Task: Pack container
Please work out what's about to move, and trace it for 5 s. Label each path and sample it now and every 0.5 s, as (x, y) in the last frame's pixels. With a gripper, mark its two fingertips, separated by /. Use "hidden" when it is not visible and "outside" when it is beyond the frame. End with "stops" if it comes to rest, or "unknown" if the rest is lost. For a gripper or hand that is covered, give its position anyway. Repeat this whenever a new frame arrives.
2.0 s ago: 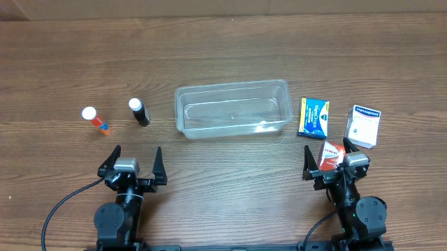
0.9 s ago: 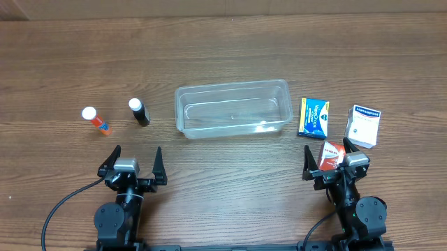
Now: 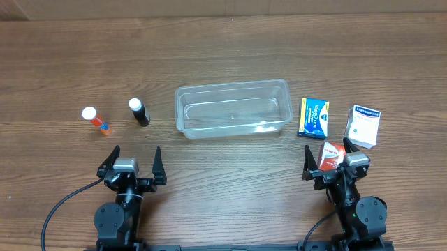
dark bottle with white cap: (140, 112) (140, 112) (140, 112) (140, 112) (140, 112) (140, 112) (146, 102) (158, 86) (191, 99) (191, 108) (189, 110)
robot's left gripper: (119, 148)/(156, 148) (119, 150)/(156, 150) (104, 148)/(146, 143) (103, 131)/(145, 122) (115, 107)/(151, 98) (122, 112)/(155, 104) (135, 111)/(143, 109) (138, 93)/(148, 91) (191, 91)/(201, 92) (187, 103)/(195, 103) (185, 101)/(193, 100)

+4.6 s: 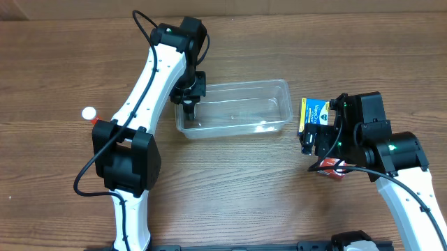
orange tube with white cap: (97, 121) (97, 121) (97, 121) hidden (97, 121) (97, 121) (97, 121) (97, 121) (97, 119) (116, 110) (190, 106)
robot's left gripper: (184, 103)/(192, 102) (183, 101)/(195, 99) (179, 101)/(199, 99) (134, 99)/(165, 95) (50, 117)/(88, 94) (81, 127)/(111, 110) (86, 125)/(105, 115) (85, 124)/(105, 114) (93, 124)/(102, 120) (106, 106)/(114, 102) (182, 111)/(191, 111)

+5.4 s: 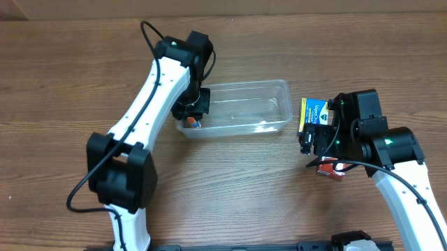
blue and yellow VapoDrops box: (314, 118) (314, 118) (314, 118) (314, 118) (314, 118) (315, 115) (313, 101) (279, 81) (268, 100) (263, 109) (263, 109)
robot's left gripper: (186, 119)/(194, 119) (177, 121)/(200, 122) (98, 96)/(147, 85) (89, 102)/(137, 89) stops
robot's right gripper: (302, 144)/(338, 146) (302, 144)/(339, 146) (311, 104)/(351, 106) (305, 115)/(339, 116) (300, 121)/(332, 122) (303, 126)/(326, 126) (307, 99)/(332, 100) (263, 98)/(288, 94) (257, 110)/(281, 106) (257, 112)/(283, 108) (279, 74)/(319, 72)

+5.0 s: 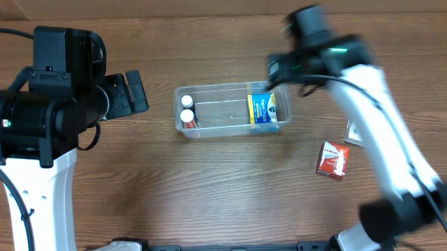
white Hansaplast box: (363, 126) (363, 126) (363, 126) (361, 117) (359, 104) (356, 91) (244, 82) (230, 106) (229, 109) stops
robot's right gripper: (279, 74)/(319, 72) (366, 97)/(403, 110) (348, 119)/(382, 126) (345, 125)/(377, 132) (344, 129)/(368, 134) (341, 92)/(365, 96) (236, 94)/(259, 86) (224, 114)/(245, 109) (221, 119)/(252, 111) (318, 87)/(362, 98) (332, 128)/(370, 143)

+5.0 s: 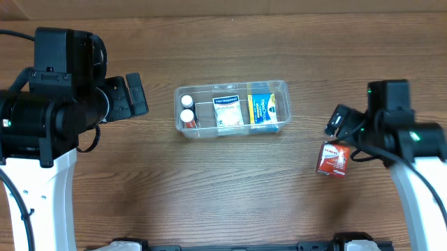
small red box: (333, 160) (333, 160) (333, 159) (329, 150) (286, 93) (261, 105) (257, 105) (254, 106) stops
robot's left gripper: (91, 105)/(139, 93) (91, 105)/(139, 92) (91, 105)/(139, 93) (91, 105)/(139, 93) (91, 105)/(139, 93) (91, 106)/(139, 94) (92, 99)/(140, 87) (102, 107)/(146, 96) (96, 173)/(141, 166) (99, 198)/(143, 190) (99, 198)/(143, 190)
robot's right gripper: (332, 128)/(370, 143) (318, 156)/(350, 165) (319, 159)/(344, 166) (319, 151)/(341, 158) (255, 96)/(279, 89) (249, 109)/(274, 102) (283, 73)/(322, 69) (317, 83)/(358, 86) (336, 158)/(379, 158) (334, 174)/(376, 175) (322, 157)/(364, 150)

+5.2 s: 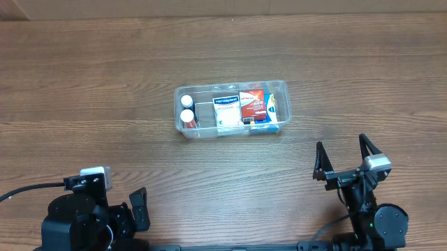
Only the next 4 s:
robot's left gripper: (99, 198)/(143, 190) (99, 198)/(143, 190) (99, 198)/(143, 190) (95, 179)/(141, 175) (114, 149)/(154, 149) (124, 148)/(161, 149) stops
robot's right gripper: (318, 143)/(359, 135) (310, 145)/(347, 138) stops

